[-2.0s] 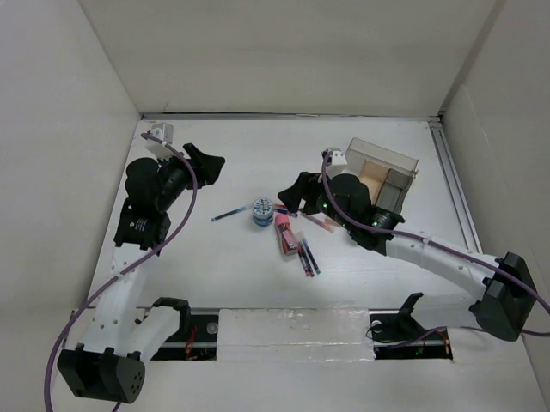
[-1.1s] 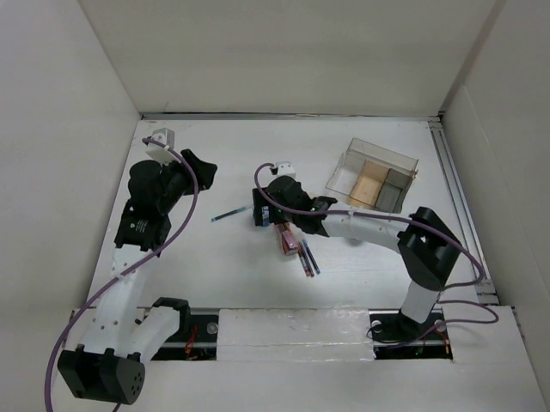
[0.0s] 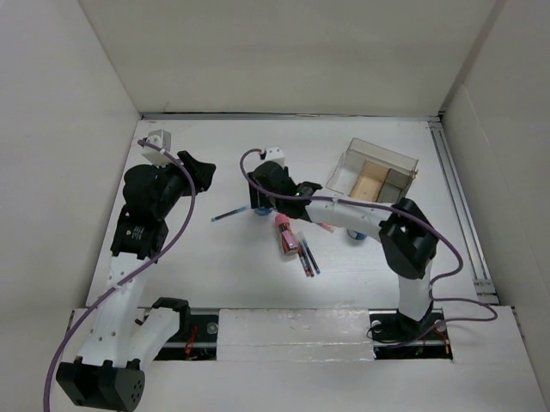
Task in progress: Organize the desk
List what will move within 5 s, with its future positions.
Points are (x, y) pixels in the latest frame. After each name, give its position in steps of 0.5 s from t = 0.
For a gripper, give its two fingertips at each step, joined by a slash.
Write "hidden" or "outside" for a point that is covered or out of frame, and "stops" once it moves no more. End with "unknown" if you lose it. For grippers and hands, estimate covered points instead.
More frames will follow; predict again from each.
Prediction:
blue jar with patterned lid: (263, 203) (349, 133) (365, 148) (371, 145) (368, 154) stops
robot's right gripper: (255, 193)/(275, 189) (348, 118)/(367, 127) (364, 134)/(382, 143) (370, 130)/(387, 140) (364, 127)/(387, 140) (348, 174)/(370, 187) (349, 205)/(373, 219) (352, 207)/(375, 220) (349, 222)/(373, 233) (346, 218)/(371, 229) (354, 211)/(373, 221)

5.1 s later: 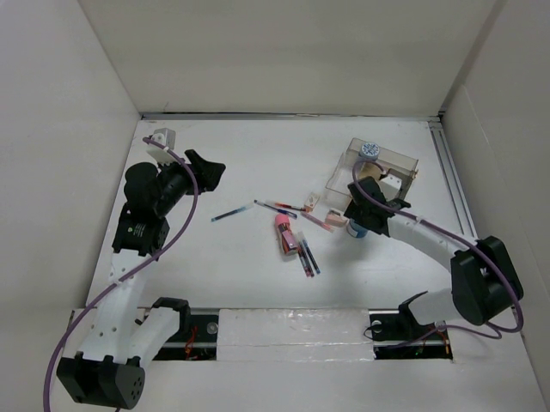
blue jar with patterned lid: (359, 224) (371, 163) (392, 143) (396, 155) (400, 160) (397, 165) stops
pink-capped tube: (286, 234) (286, 234) (286, 234) (286, 234) (286, 234) (286, 234) (286, 234) (285, 233) (284, 225) (305, 199) (370, 173)
robot's right gripper: (354, 211)/(373, 221) (373, 152)/(390, 166) (396, 127)/(411, 143) (397, 140)/(412, 155) (401, 146)/(416, 161) (394, 132)/(398, 137) (292, 211)/(307, 211) (282, 244)/(299, 242) (282, 241)/(297, 239) (288, 211)/(304, 210) (364, 179)/(376, 191)

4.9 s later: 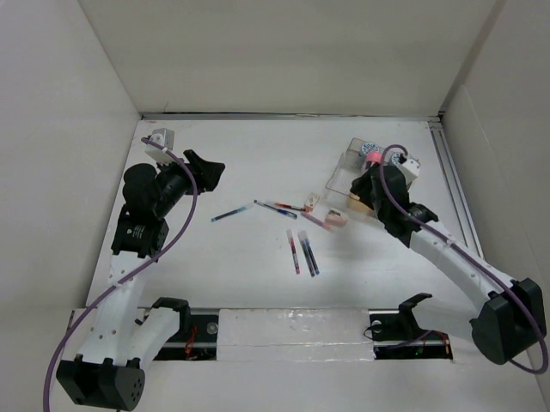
pink-capped tube: (370, 172) (370, 177) (371, 179) (372, 179) (371, 182) (371, 185) (370, 186) (370, 186) (370, 186) hidden (370, 186)
robot's right gripper: (356, 180)/(369, 189) (366, 181)/(375, 193) (359, 181)/(367, 193) (361, 179)/(371, 196) (358, 187)/(360, 189) (328, 215)/(347, 226) (328, 211)/(351, 222) (328, 210)/(346, 218) (326, 215)/(344, 221) (329, 195)/(347, 203) (391, 179)/(404, 195)

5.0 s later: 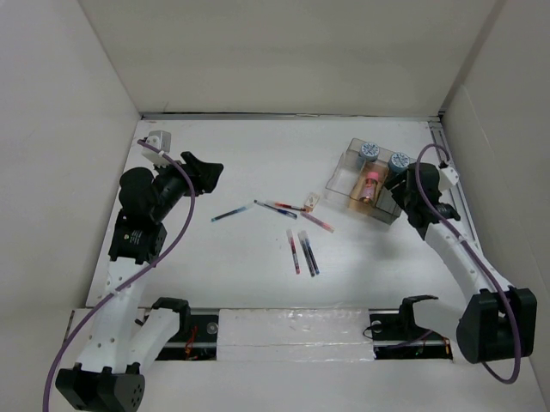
small white box: (312, 202) (312, 202) (312, 202) (312, 202) hidden hidden hidden (391, 203) stops
robot's right gripper: (392, 180)/(405, 196) (386, 185)/(399, 205) (364, 188)/(366, 190) (306, 199)/(324, 204) (308, 199)/(321, 203) (312, 192)/(321, 195) (399, 186)/(404, 193) (388, 184)/(398, 203) (320, 192)/(323, 194) (302, 210)/(319, 212) (312, 215)/(325, 216)

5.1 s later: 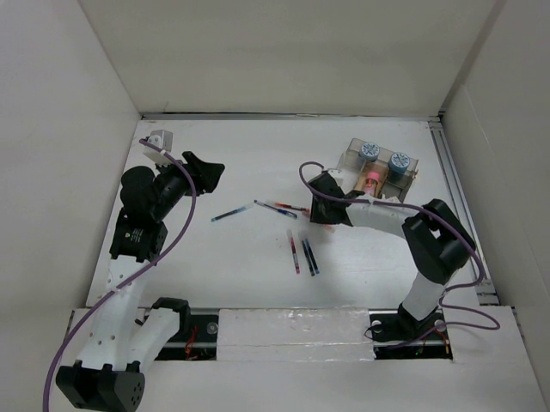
pink-orange highlighter: (318, 221) (323, 225) (331, 215) (346, 182) (343, 175) (339, 181) stops
red pen with orange end: (289, 206) (289, 205) (289, 205) (289, 205) (289, 205) (289, 206) (289, 208) (290, 208) (291, 208) (306, 194) (348, 169)
robot's right gripper: (315, 215)/(324, 216) (322, 224)/(328, 225) (330, 222)/(332, 223) (347, 172)/(349, 173) (343, 162)/(351, 170) (299, 185)/(300, 186) (287, 198)/(301, 199) (284, 204)/(299, 203) (290, 204)/(294, 204) (306, 190)/(308, 191) (351, 165)/(352, 166)

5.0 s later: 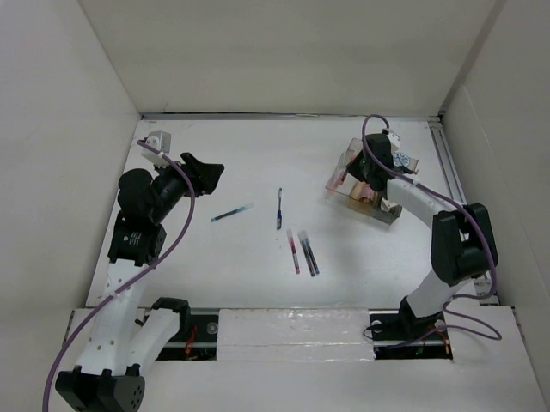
red pen with orange end: (348, 168) (342, 181) stops
dark blue ballpoint pen: (279, 209) (279, 209) (279, 209) (283, 207) (335, 174) (348, 172) (345, 181) stops
blue gel pen: (311, 252) (311, 252) (311, 252) (311, 252) (311, 252) (311, 252) (311, 252) (311, 252) (311, 250) (315, 240) (336, 191)
robot's right gripper: (351, 165)/(352, 165) (342, 168)/(344, 170) (276, 207)/(288, 207) (285, 207)/(285, 207) (346, 155)/(346, 155) (349, 163)/(355, 167) (327, 185)/(327, 185) (307, 246)/(317, 246) (310, 256)/(316, 256) (317, 237)/(317, 237) (345, 160)/(345, 160)

